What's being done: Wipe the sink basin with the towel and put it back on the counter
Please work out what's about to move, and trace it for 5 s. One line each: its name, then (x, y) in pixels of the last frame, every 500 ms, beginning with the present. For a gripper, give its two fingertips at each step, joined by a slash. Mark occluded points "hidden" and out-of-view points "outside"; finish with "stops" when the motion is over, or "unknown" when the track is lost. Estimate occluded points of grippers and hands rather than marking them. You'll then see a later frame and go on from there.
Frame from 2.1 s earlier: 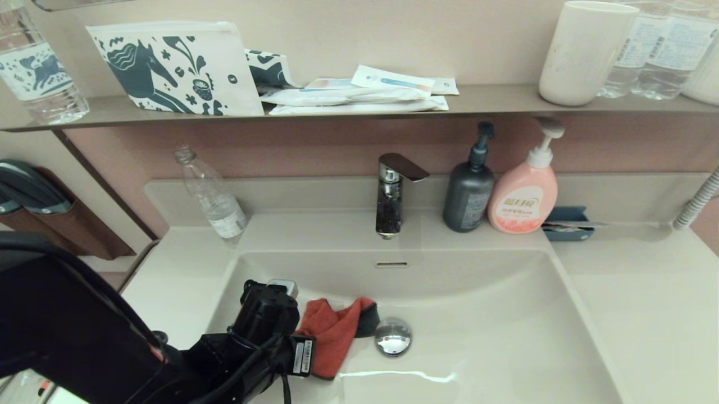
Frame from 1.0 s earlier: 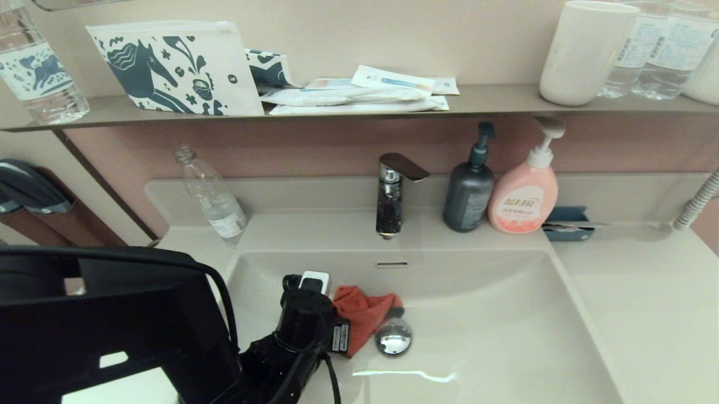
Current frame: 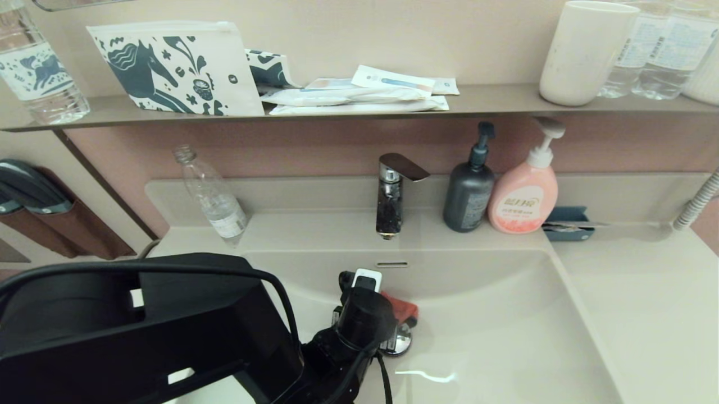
red and dark grey towel: (384, 316) (391, 319) (395, 320) (396, 326) (395, 332) (388, 333) (380, 332) (373, 332) (370, 332) (373, 332) (377, 332)
robot's left gripper: (374, 307)/(375, 307) (393, 302)/(394, 302) (402, 318)/(404, 318) (400, 337)/(401, 337) (392, 366)/(393, 366) (372, 369)/(373, 369) (333, 363)/(335, 363) (310, 336)/(312, 337) (319, 300)/(321, 300) (325, 300)/(326, 300) (342, 300)/(344, 300)

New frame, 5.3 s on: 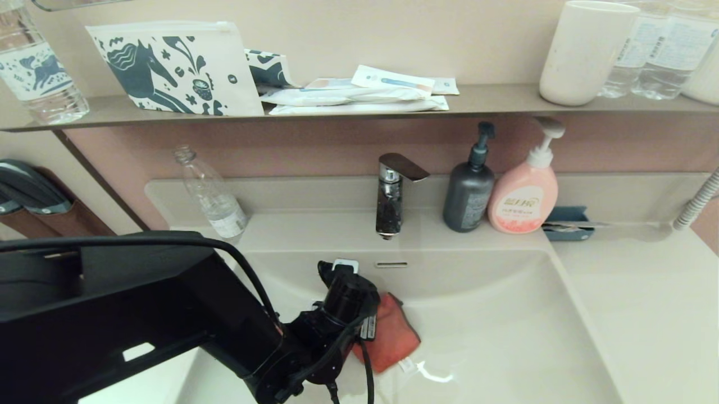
red and dark grey towel: (379, 332) (386, 330) (395, 329) (410, 338) (423, 349) (420, 371) (409, 383) (374, 366) (342, 358) (291, 340) (265, 299)
robot's left gripper: (352, 304)/(353, 304) (373, 303)/(375, 303) (390, 295)/(391, 295) (409, 308)/(410, 308) (427, 337)/(429, 337) (410, 377)/(411, 377) (367, 398)/(369, 398) (327, 350)/(328, 351) (280, 345)/(281, 346) (235, 323)/(236, 323) (227, 268)/(228, 269)

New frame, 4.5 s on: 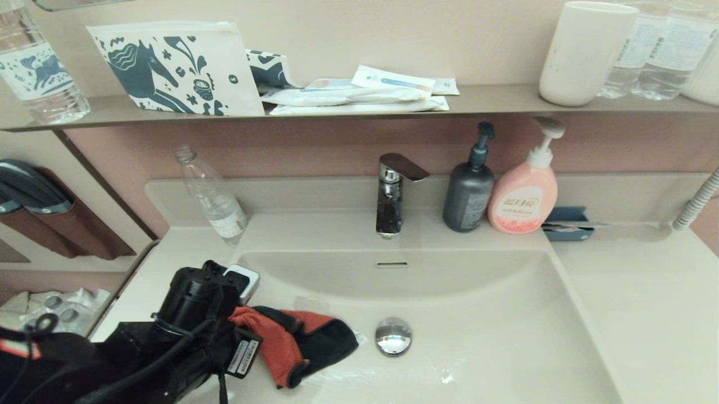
red and dark grey towel: (293, 342) (267, 301) (280, 282) (296, 264) (303, 257) (295, 254) (294, 249) (304, 247) (316, 246) (327, 245) (336, 246)
robot's left gripper: (237, 324)/(238, 325) (225, 271)/(227, 271) (256, 233)/(258, 233) (289, 219)/(291, 219) (297, 223)/(299, 223) (279, 215)/(280, 215) (284, 209)/(285, 209) (302, 215)/(304, 215) (328, 214)/(330, 214) (346, 211)/(347, 211) (353, 208)/(355, 208)

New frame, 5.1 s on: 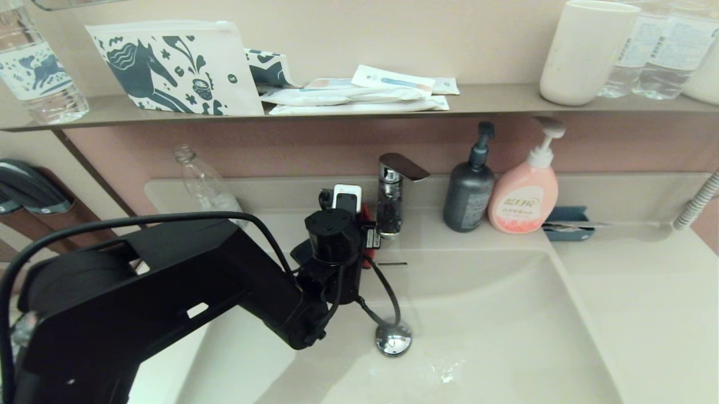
red and dark grey towel: (337, 246) (350, 246) (349, 247) (340, 249) (315, 247) (302, 245) (319, 245) (336, 245) (349, 248) (334, 245) (309, 245)
robot's left gripper: (355, 208)/(356, 208) (370, 207)/(371, 207) (363, 216)/(364, 216) (327, 220)/(329, 220) (280, 223)/(281, 223) (268, 218)/(269, 218) (301, 217)/(302, 217) (339, 219)/(340, 219) (344, 219)/(345, 219) (297, 224)/(298, 224) (262, 230)/(264, 230)

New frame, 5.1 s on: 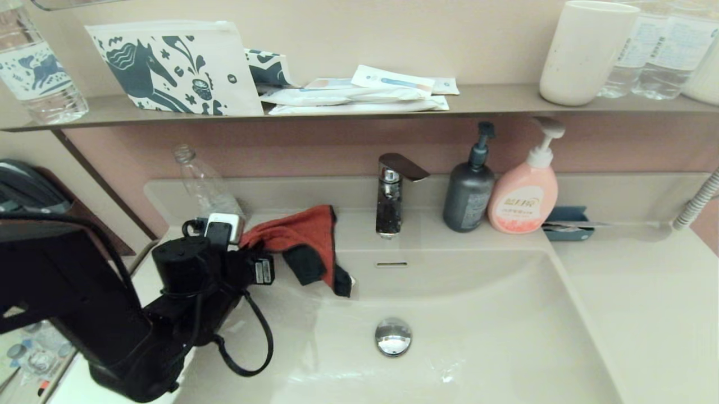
red and dark grey towel: (302, 245) (289, 263) (288, 283) (305, 335) (307, 334) (307, 333) (308, 332) (309, 336) (310, 340) (310, 344) (311, 348)
robot's left gripper: (256, 242)/(257, 242) (227, 249)/(228, 249) (253, 282)/(255, 282) (274, 341)/(276, 341) (307, 340)/(309, 340) (311, 309)/(312, 310) (300, 310)/(301, 311) (294, 328)/(296, 329) (283, 349)/(284, 349) (288, 351)/(289, 352) (298, 330)/(300, 331)

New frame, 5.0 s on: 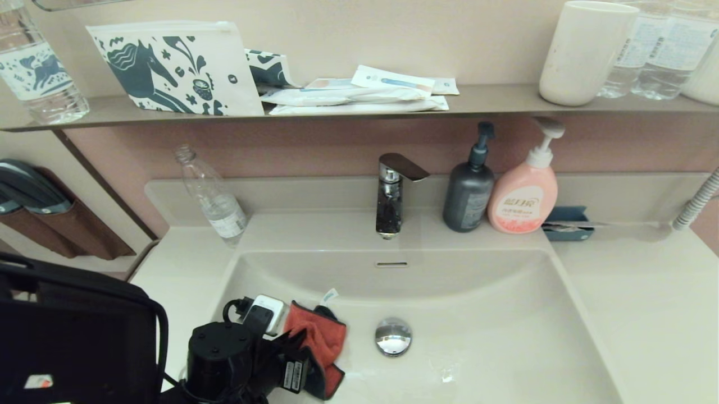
red and dark grey towel: (311, 348) (315, 344) (318, 341) (317, 335) (317, 338) (307, 362) (286, 385) (244, 361) (171, 312) (103, 277) (139, 288)
robot's left gripper: (298, 330)/(300, 331) (310, 311)/(311, 311) (317, 303)/(319, 304) (301, 303)/(302, 304) (286, 325)/(287, 325) (266, 364)/(267, 365) (234, 382)/(236, 383) (186, 322)/(188, 323) (95, 265)/(98, 265) (20, 234)/(23, 235) (80, 248)/(83, 249)

